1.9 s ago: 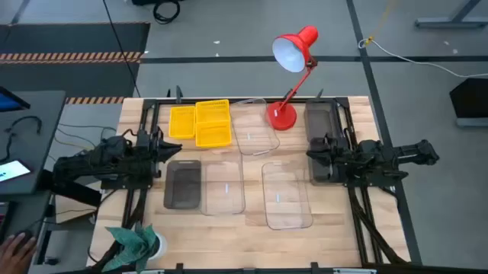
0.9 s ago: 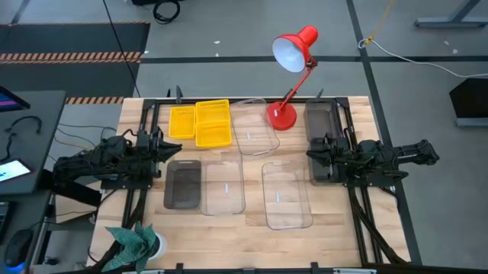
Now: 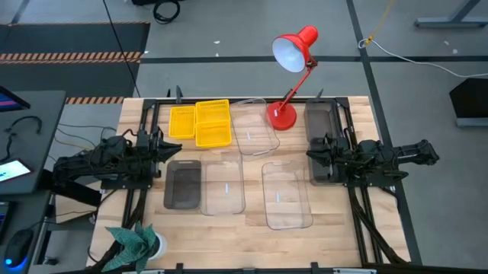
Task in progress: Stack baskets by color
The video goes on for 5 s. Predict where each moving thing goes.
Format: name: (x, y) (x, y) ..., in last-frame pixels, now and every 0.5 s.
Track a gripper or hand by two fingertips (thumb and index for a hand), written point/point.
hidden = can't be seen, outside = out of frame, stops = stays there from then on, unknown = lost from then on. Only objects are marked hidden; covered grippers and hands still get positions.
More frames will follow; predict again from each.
robot's left gripper: (182, 146)/(182, 148) (182, 146)/(182, 148) (181, 145)/(181, 146) (191, 156)/(191, 156) (193, 160)/(193, 161) (186, 162)/(186, 162) (186, 171)/(186, 171) (187, 168)/(187, 169) (197, 154)/(197, 155) (208, 141)/(208, 141) (199, 126)/(199, 127)

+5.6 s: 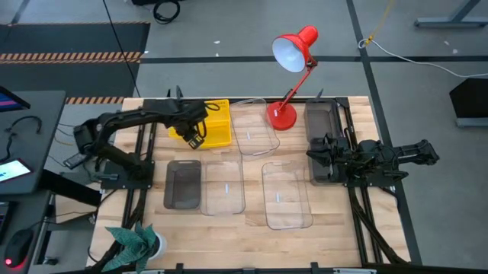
yellow plastic basket: (182, 122) (182, 122) (182, 122) (182, 122) (182, 122) (172, 123) (187, 126) (203, 128) (211, 128) stops
robot's left gripper: (188, 132)/(191, 136) (187, 128)/(191, 136) (182, 130)/(187, 141) (185, 132)/(188, 138) (185, 135)/(187, 138) (182, 134)/(182, 134) (190, 124)/(190, 125) (183, 137)/(183, 137) (196, 137)/(196, 137) stops

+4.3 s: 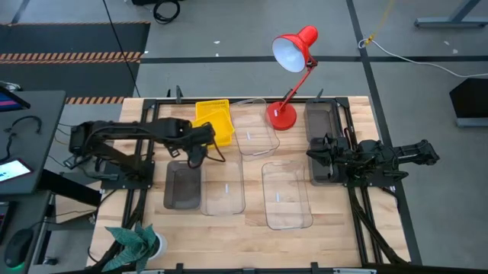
robot's left gripper: (198, 139)/(198, 139) (195, 138)/(195, 138) (199, 137)/(198, 137) (198, 134)/(198, 134) (199, 137)/(198, 137) (199, 138)/(196, 138) (201, 134)/(193, 137) (197, 118)/(193, 123) (204, 101)/(205, 104) (207, 97)/(207, 97) (208, 98)/(209, 101)

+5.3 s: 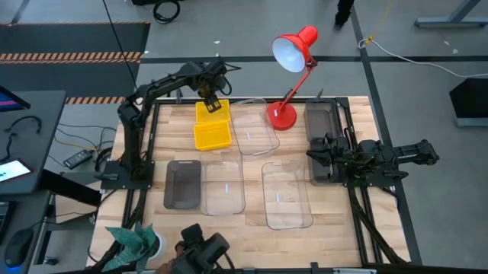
yellow plastic basket: (213, 111) (213, 111) (213, 111) (213, 111) (210, 109) (205, 106) (206, 113) (209, 127) (210, 135) stops
hand on the left: (188, 260)/(179, 247) (189, 259)/(181, 246) (191, 258)/(182, 245) (192, 259)/(183, 247) (186, 263)/(177, 252) (177, 266)/(168, 256) outside outside outside outside outside
robot's left gripper: (208, 95)/(211, 101) (206, 94)/(212, 102) (208, 99)/(212, 105) (210, 103)/(210, 105) (206, 100)/(206, 100) (199, 96)/(199, 96) (197, 103)/(197, 103) (205, 119)/(206, 119) (206, 124)/(206, 126) (204, 118)/(207, 126) (207, 124)/(207, 127)

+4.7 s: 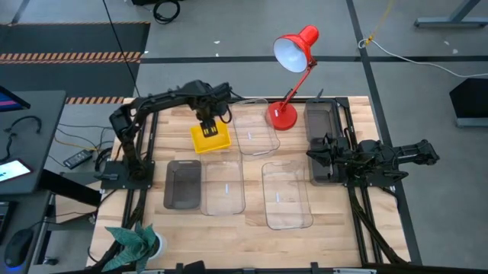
robot's left gripper: (206, 120)/(208, 126) (207, 127)/(207, 128) (208, 130)/(208, 131) (207, 126)/(209, 133) (213, 117)/(214, 124) (223, 134)/(223, 140) (232, 156)/(231, 162) (231, 167)/(230, 173) (230, 180)/(230, 186) stops

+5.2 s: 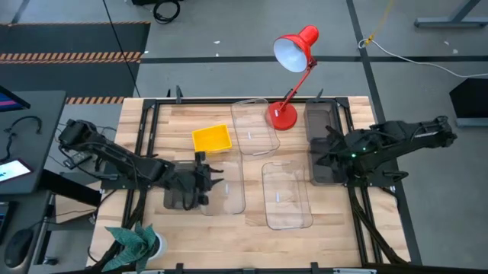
dark gray translucent basket: (327, 161) (327, 161) (327, 161) (327, 161) (327, 162) (327, 162) (327, 159) (328, 144) (329, 127) (328, 112) (327, 105)
robot's left gripper: (224, 173)/(224, 179) (218, 169)/(218, 175) (217, 163)/(217, 169) stops
robot's right gripper: (316, 165)/(316, 165) (328, 185)/(328, 185) (332, 178)/(332, 177) (329, 181)/(330, 173) (327, 188)/(327, 178) (324, 189)/(325, 182) (326, 187)/(326, 187) (329, 172)/(329, 172) (329, 152)/(329, 152) (324, 138)/(324, 138) (322, 131)/(322, 131)

